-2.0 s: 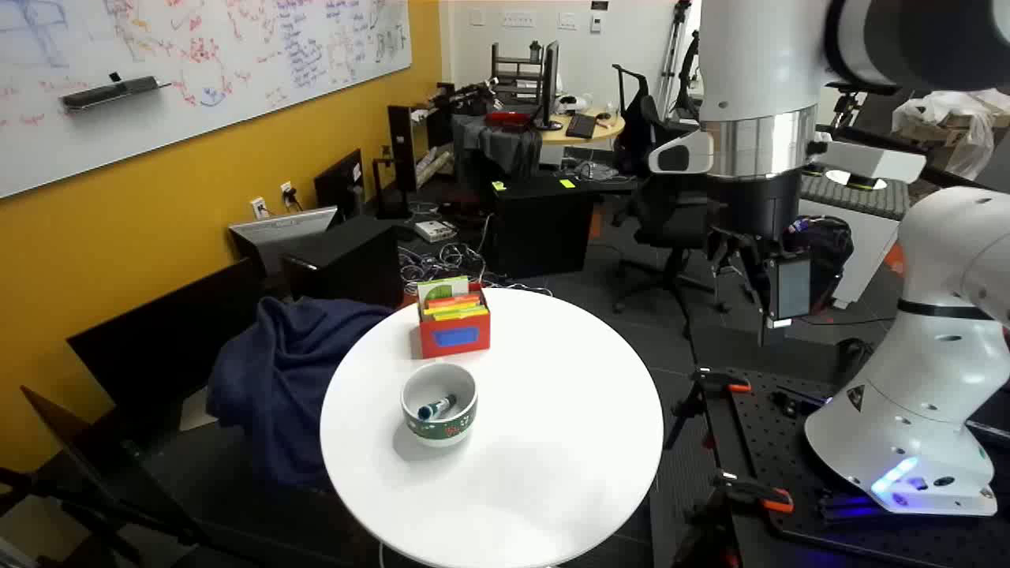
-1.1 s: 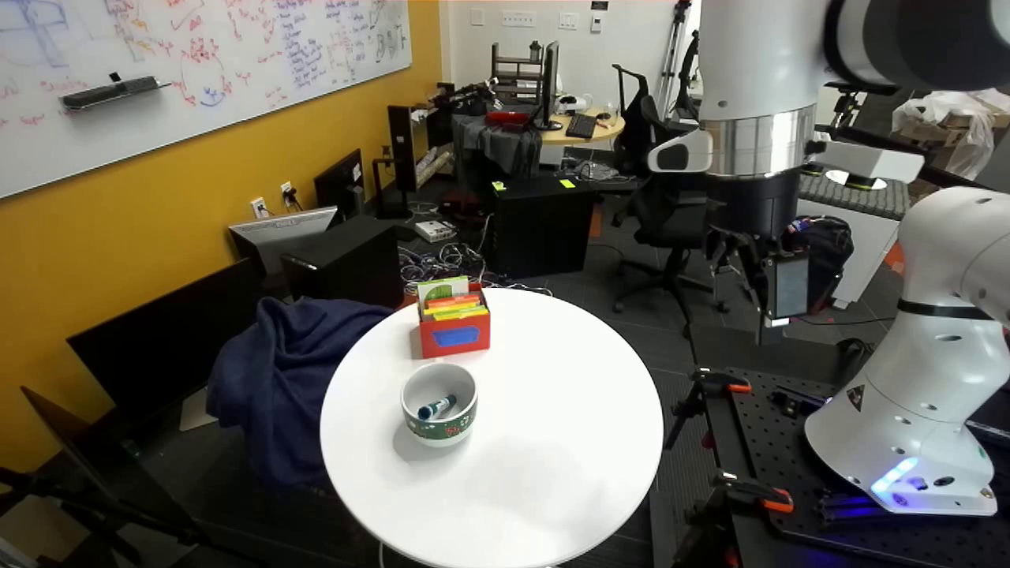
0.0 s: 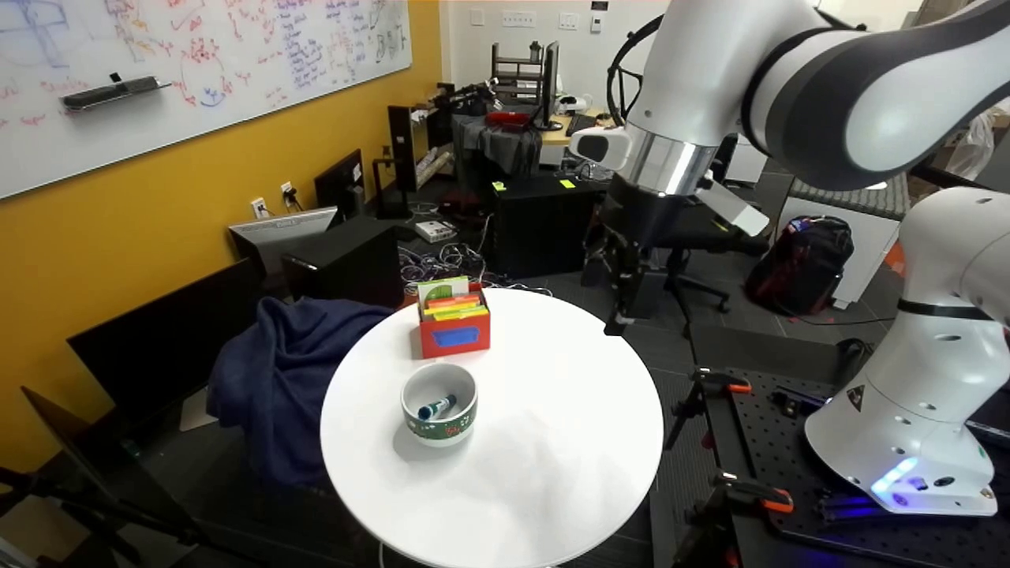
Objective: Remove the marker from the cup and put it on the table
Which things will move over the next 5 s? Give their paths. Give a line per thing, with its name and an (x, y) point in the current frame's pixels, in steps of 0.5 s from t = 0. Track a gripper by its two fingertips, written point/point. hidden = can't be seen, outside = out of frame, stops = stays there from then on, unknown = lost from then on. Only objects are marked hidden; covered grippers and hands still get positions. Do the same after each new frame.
gripper: (585, 286)/(609, 331) (551, 284)/(583, 328) (519, 272)/(562, 312) (478, 277)/(531, 308) (444, 304)/(502, 323) (431, 323)/(490, 336) (431, 325)/(490, 337) (425, 326)/(483, 340) (415, 334)/(470, 346) (407, 355)/(455, 364) (414, 368)/(456, 376)

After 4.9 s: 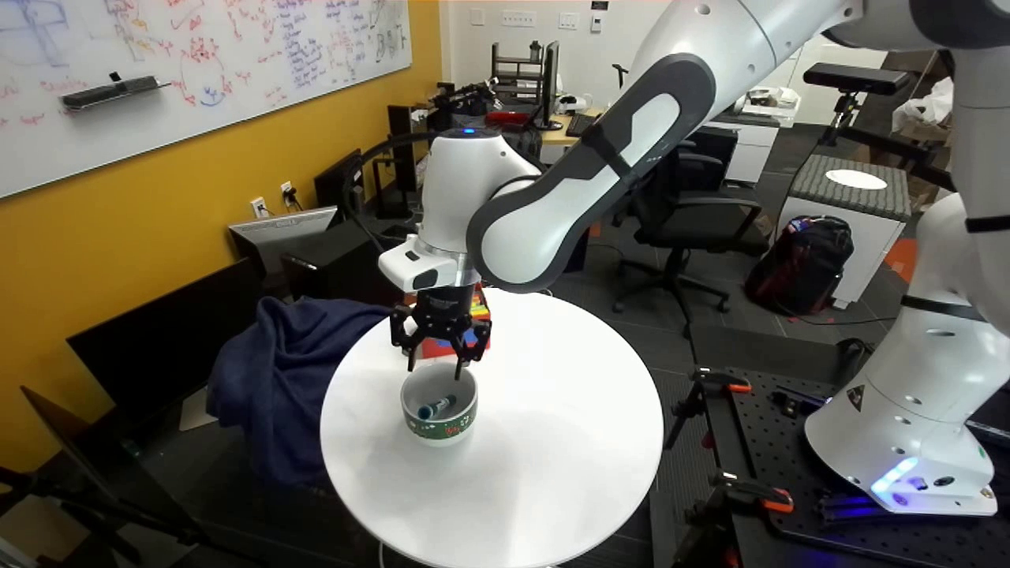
teal and white marker: (437, 407) (437, 407) (437, 407) (437, 407) (437, 407) (436, 407) (434, 407) (433, 407) (439, 404) (453, 396) (460, 390)
gripper: (412, 366)/(455, 373) (417, 375)/(457, 383) (413, 382)/(446, 388) (413, 391)/(446, 396) (418, 397)/(448, 401) (417, 400)/(446, 402) (425, 405)/(438, 406) (425, 407)/(437, 407) (434, 408)/(446, 408) (449, 399)/(462, 400) (452, 392)/(465, 394)

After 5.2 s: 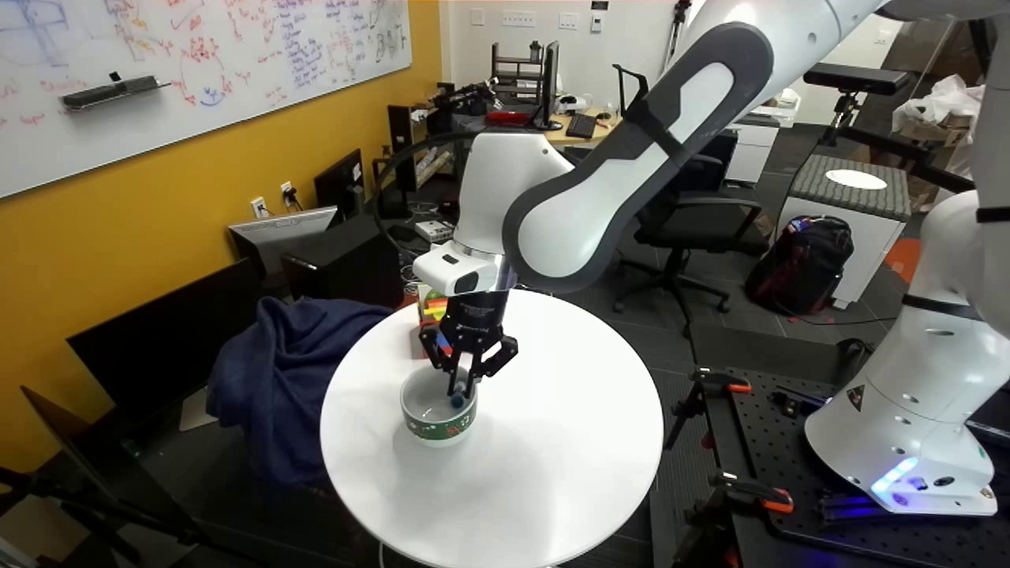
teal and white marker: (461, 390) (465, 386) (481, 374) (519, 346) (532, 337) (535, 348) (530, 357) (538, 363) (546, 363) (543, 373) (541, 382)
gripper: (452, 390)/(464, 392) (453, 386)/(466, 389) (473, 371)/(485, 375) (509, 343)/(521, 348) (528, 330)/(539, 336) (526, 342)/(536, 349) (521, 352)/(530, 358) (529, 356)/(536, 362) (535, 353)/(542, 361) (526, 339)/(544, 363) (521, 336)/(543, 364)

